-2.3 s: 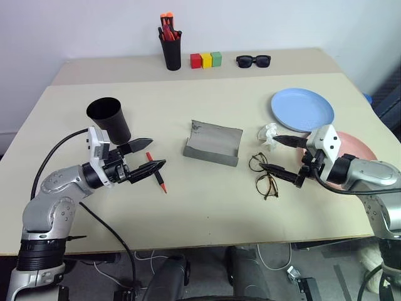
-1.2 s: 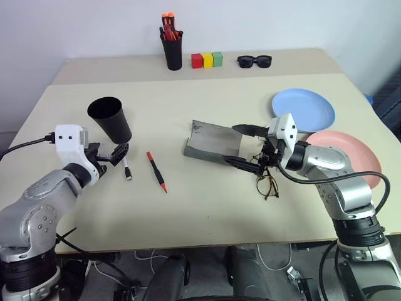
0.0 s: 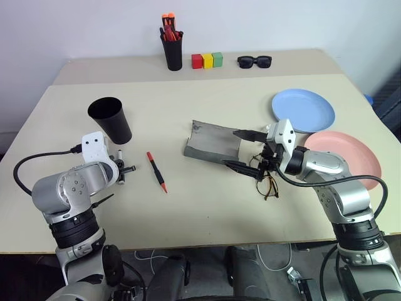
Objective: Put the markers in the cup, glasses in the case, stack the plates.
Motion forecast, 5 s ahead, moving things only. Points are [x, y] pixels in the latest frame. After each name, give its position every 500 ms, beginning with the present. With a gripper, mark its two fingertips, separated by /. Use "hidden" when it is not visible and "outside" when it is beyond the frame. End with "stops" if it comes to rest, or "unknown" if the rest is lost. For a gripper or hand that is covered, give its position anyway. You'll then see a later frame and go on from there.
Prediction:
white marker with black cap: [120, 167] [111, 138] [99, 103] [89, 74] hidden hidden hidden hidden hidden hidden hidden
red and black marker: [157, 172] [157, 172] [157, 172] [157, 172] [157, 172] [157, 172] [157, 172] [154, 174] [135, 140] [113, 96] [99, 66]
left gripper: [114, 166]/[123, 165] [106, 136]/[114, 135] [95, 99]/[102, 99] [85, 69]/[92, 69] [110, 100]/[128, 101] [135, 130]/[165, 133] [135, 157]/[159, 155] [146, 164]/[156, 164] [131, 129]/[138, 129] [109, 83]/[115, 84] [94, 52]/[100, 53]
right gripper: [232, 132]/[221, 161] [234, 130]/[222, 158] [235, 128]/[224, 154] [237, 126]/[225, 151] [237, 126]/[225, 152] [237, 126]/[226, 152] [236, 126]/[225, 151] [236, 125]/[224, 150] [236, 123]/[224, 148] [235, 122]/[223, 146] [234, 120]/[222, 145]

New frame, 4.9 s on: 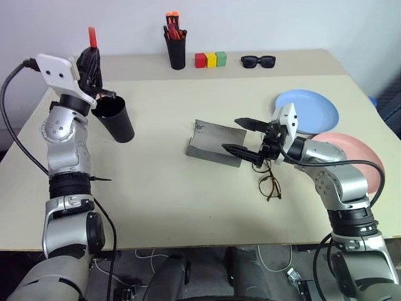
red and black marker: [96, 61] [110, 86] [113, 110] [114, 124] stops
gray glasses case: [213, 144] [213, 144] [213, 144] [213, 144] [214, 144] [203, 146] [187, 147] [183, 150] stops
left gripper: [91, 47]/[98, 48] [101, 67]/[112, 69] [149, 94]/[160, 110] [194, 123]/[200, 147] [212, 146]/[213, 163] [201, 156]/[203, 163] [189, 155]/[191, 168] [189, 150]/[192, 174] [179, 143]/[184, 167] [175, 146]/[180, 170] [174, 146]/[180, 169]
right gripper: [234, 120]/[222, 145] [235, 120]/[222, 144] [244, 122]/[232, 147] [258, 128]/[243, 151] [269, 132]/[252, 155] [268, 130]/[252, 153] [263, 130]/[248, 152] [264, 136]/[247, 156] [281, 153]/[260, 165] [278, 163]/[263, 166] [276, 160]/[271, 161]

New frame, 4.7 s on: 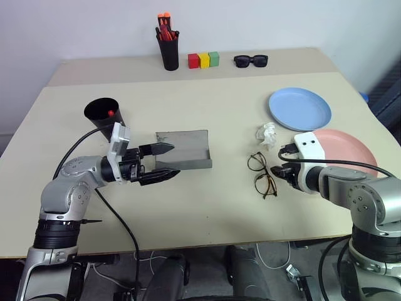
tortoiseshell eyeglasses: [264, 175] [264, 175] [264, 175] [264, 175] [264, 169] [212, 117] [181, 129] [179, 141] [181, 151] [180, 155] [179, 157]
left gripper: [175, 147]/[180, 171] [174, 145]/[180, 169] [173, 145]/[180, 168] [174, 142]/[182, 166] [174, 142]/[182, 166] [147, 145]/[158, 166] [136, 152]/[150, 172] [138, 151]/[152, 171] [141, 145]/[156, 167] [143, 132]/[159, 153] [152, 117]/[166, 129]
right gripper: [276, 167]/[270, 168] [277, 156]/[272, 157] [263, 161]/[258, 163] [261, 172]/[258, 174] [263, 166]/[259, 169] [211, 115]/[207, 119] [181, 128]/[179, 132] [180, 141]/[178, 145] [184, 145]/[179, 153] [187, 122]/[178, 140] [209, 103]/[194, 122]

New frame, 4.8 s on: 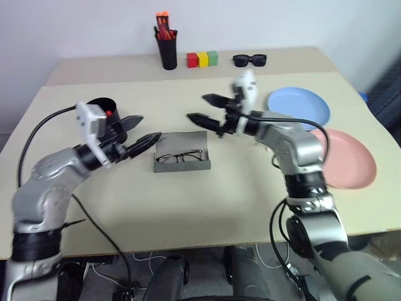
gray glasses case: [180, 151] [180, 152] [178, 156] [177, 163] [176, 169] [176, 169] [176, 169] [176, 169] [176, 169] [175, 170] [172, 170]
pink plate: [336, 157] [336, 157] [336, 157] [336, 157] [336, 157] [336, 157] [336, 157] [333, 135] [327, 99] [298, 97] [292, 104]
left gripper: [143, 117]/[162, 133] [166, 118]/[173, 124] [172, 127]/[175, 129] [168, 141]/[171, 144] [164, 152]/[167, 156] [170, 137]/[175, 146] [176, 122]/[183, 136] [178, 123]/[185, 140] [176, 123]/[184, 140] [171, 126]/[181, 144] [167, 125]/[178, 142]
right gripper: [201, 96]/[187, 115] [222, 114]/[205, 131] [229, 121]/[211, 136] [227, 119]/[210, 135] [226, 117]/[208, 134] [267, 137]/[248, 154] [308, 157]/[289, 173] [313, 145]/[304, 156] [308, 108]/[303, 113] [281, 105]/[276, 110] [275, 112]/[263, 119]

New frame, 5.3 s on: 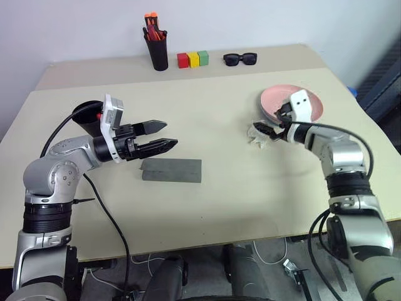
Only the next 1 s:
crumpled white tissue: [259, 134] [277, 112] [294, 90]
right gripper: [274, 114]/[253, 124] [282, 103]/[268, 109] [289, 92]/[283, 95]

